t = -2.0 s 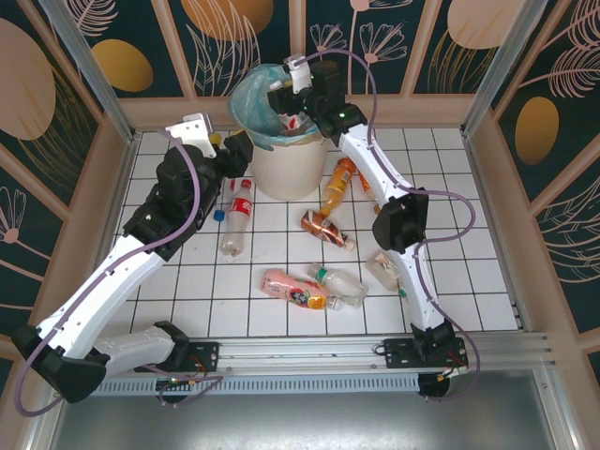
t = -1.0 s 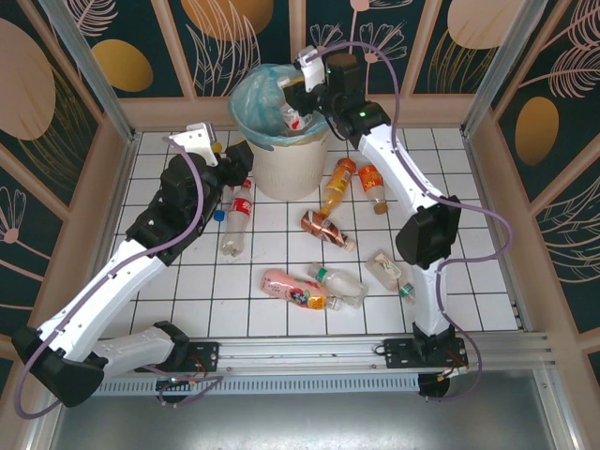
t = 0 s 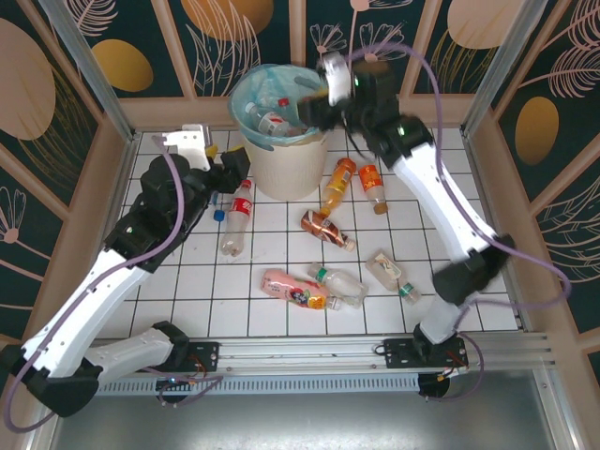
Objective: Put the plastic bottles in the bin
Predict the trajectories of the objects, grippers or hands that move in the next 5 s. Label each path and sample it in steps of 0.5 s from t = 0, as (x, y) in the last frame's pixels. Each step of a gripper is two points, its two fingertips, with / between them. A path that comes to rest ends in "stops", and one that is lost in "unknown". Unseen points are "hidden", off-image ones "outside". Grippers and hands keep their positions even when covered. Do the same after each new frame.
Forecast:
cola bottle with red cap: (238, 219) (238, 219) (238, 219) (238, 219) (241, 220) (242, 220) (222, 206) (196, 173) (201, 147) (223, 151) (229, 157)
robot's left gripper: (215, 146)/(240, 145) (227, 214)/(252, 216) (223, 225)/(248, 223) (222, 217)/(246, 215) (230, 225)/(251, 224) (235, 228)/(250, 228) (215, 221)/(232, 220) (177, 196)/(194, 195) (200, 167)/(214, 171) (213, 169)/(226, 176) (217, 176)/(229, 184)
robot's right gripper: (290, 108)/(301, 95) (291, 246)/(301, 230) (280, 242)/(291, 228) (279, 240)/(291, 226) (280, 241)/(292, 226) (279, 240)/(291, 226) (271, 221)/(283, 205) (262, 199)/(273, 178) (264, 130)/(278, 98) (222, 113)/(230, 84) (222, 108)/(224, 98)

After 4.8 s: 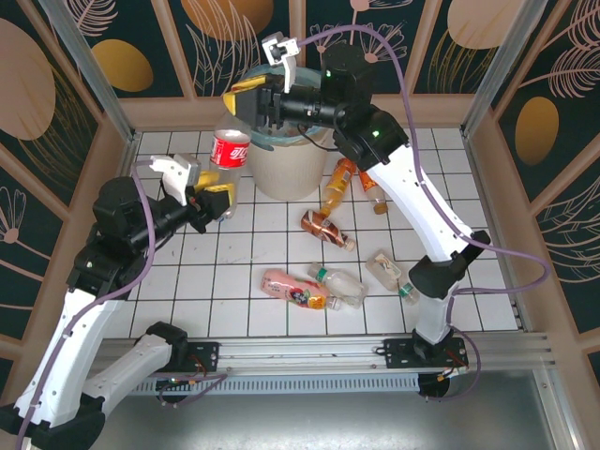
cola bottle with red cap: (229, 158) (231, 156) (268, 94) (304, 90) (306, 111) (307, 123) stops
robot's left gripper: (218, 175)/(229, 182) (207, 172)/(232, 188) (169, 167)/(209, 176) (184, 186)/(221, 192) (190, 194)/(226, 199) (189, 195)/(225, 199) (185, 193)/(223, 196) (190, 178)/(223, 189) (233, 203)/(255, 228) (286, 255)/(290, 292) (289, 273)/(288, 306)
robot's right gripper: (222, 111)/(226, 93) (224, 104)/(227, 93) (270, 37)/(279, 26) (292, 37)/(301, 28) (291, 87)/(297, 79) (290, 99)/(296, 92) (274, 105)/(290, 85) (287, 96)/(307, 68) (320, 203)/(334, 188) (337, 244)/(349, 236) (337, 243)/(350, 235)

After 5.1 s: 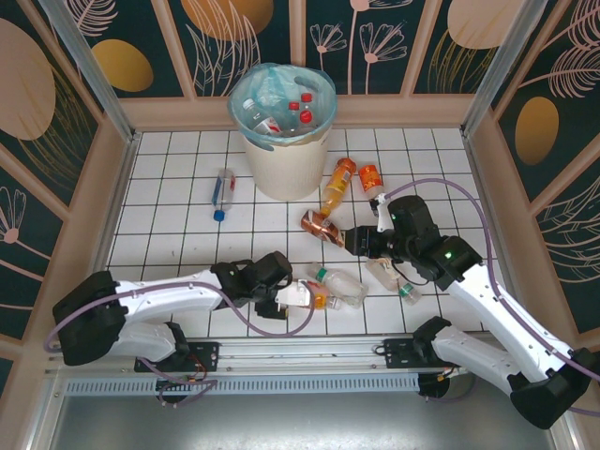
pink drink bottle: (299, 292) (300, 285) (292, 260) (287, 242) (286, 241) (280, 137) (277, 116) (277, 118) (278, 115) (286, 109) (294, 103)
robot's left gripper: (290, 275)/(288, 306) (288, 281)/(287, 299) (276, 255)/(282, 274) (272, 243)/(282, 259) (270, 240)/(283, 260) (204, 206)/(244, 222) (179, 211)/(220, 215) (191, 213)/(232, 219) (185, 215)/(226, 218) stops
robot's right gripper: (337, 243)/(350, 235) (337, 243)/(349, 235) (324, 236)/(332, 220) (305, 237)/(308, 212) (295, 230)/(297, 219) (288, 126)/(296, 113) (258, 68)/(266, 58) (261, 99)/(269, 91) (258, 90)/(265, 82) (269, 76)/(277, 68) (275, 71)/(283, 63)

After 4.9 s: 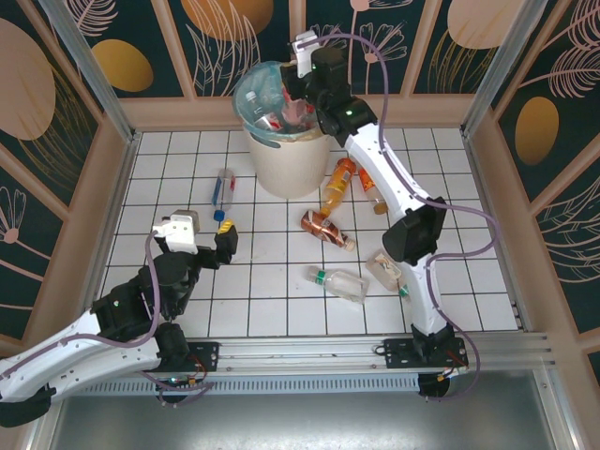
pink drink bottle: (294, 102) (292, 108) (290, 113) (290, 117) (292, 119) (288, 112) stops
clear bottle with green neck band: (340, 284) (340, 284) (340, 284) (340, 284) (340, 284) (340, 284) (340, 284) (340, 284) (340, 284) (338, 286) (325, 270)
robot's left gripper: (185, 216)/(226, 218) (187, 218)/(226, 219) (187, 218)/(227, 219) (189, 220)/(227, 221) (189, 222)/(227, 222) (186, 223)/(224, 221) (232, 228)/(269, 234) (235, 250)/(269, 250) (221, 260)/(252, 255) (218, 263)/(249, 257) (212, 261)/(243, 254)
robot's right gripper: (278, 66)/(286, 59) (273, 92)/(280, 84) (269, 99)/(285, 82) (274, 85)/(280, 79) (271, 92)/(278, 85) (276, 79)/(295, 61) (309, 187)/(325, 168) (305, 274)/(315, 253) (306, 294)/(312, 272) (303, 291)/(307, 276) (291, 276)/(294, 264)

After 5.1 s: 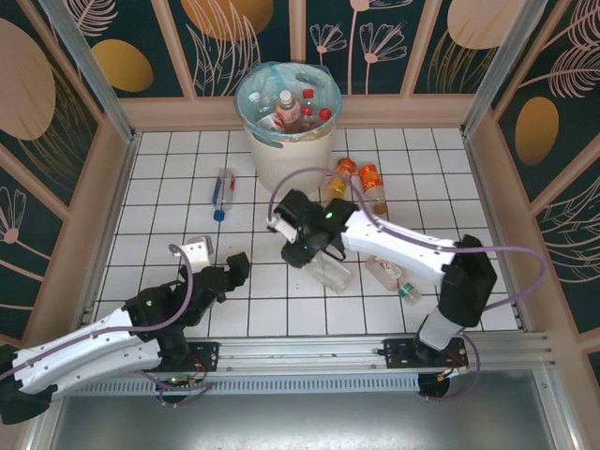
clear bottle with green neck band: (322, 266) (320, 151) (290, 98) (287, 110) (289, 118) stops
robot's left gripper: (209, 259)/(240, 252) (182, 228)/(212, 218) (209, 215)/(245, 212) (203, 216)/(238, 212) (201, 221)/(235, 216) (210, 231)/(245, 226) (242, 242)/(276, 243) (275, 244)/(308, 250) stops
robot's right gripper: (283, 261)/(287, 249) (282, 133)/(291, 117) (263, 50)/(273, 36) (257, 98)/(268, 83) (259, 100)/(266, 91) (248, 113)/(260, 95) (329, 180)/(346, 169) (384, 220)/(403, 227) (392, 260)/(410, 280) (391, 271)/(411, 300) (386, 266)/(403, 294)

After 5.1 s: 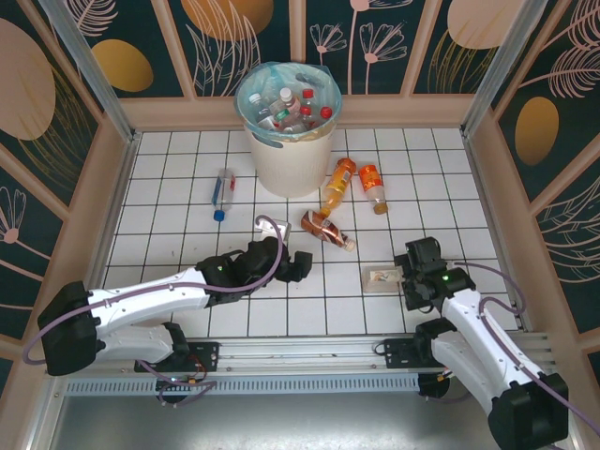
square clear bottle with white label: (389, 279) (392, 282) (393, 283) (399, 255) (368, 168) (311, 100) (295, 94) hidden hidden hidden hidden
robot's left gripper: (276, 246)/(307, 253) (276, 246)/(308, 253) (277, 248)/(309, 255) (267, 238)/(300, 243) (229, 221)/(263, 219) (219, 225)/(253, 221) (212, 231)/(246, 226) (217, 236)/(250, 231) (219, 237)/(253, 233) (219, 238)/(252, 233) (216, 240)/(247, 233)
robot's right gripper: (387, 264)/(402, 290) (398, 254)/(414, 279) (394, 258)/(407, 273) (403, 245)/(411, 252) (387, 130)/(400, 132) (291, 36)/(307, 30) (274, 61)/(286, 54) (275, 64)/(294, 53) (278, 67)/(299, 55) (292, 79)/(310, 70) (277, 78)/(293, 68)

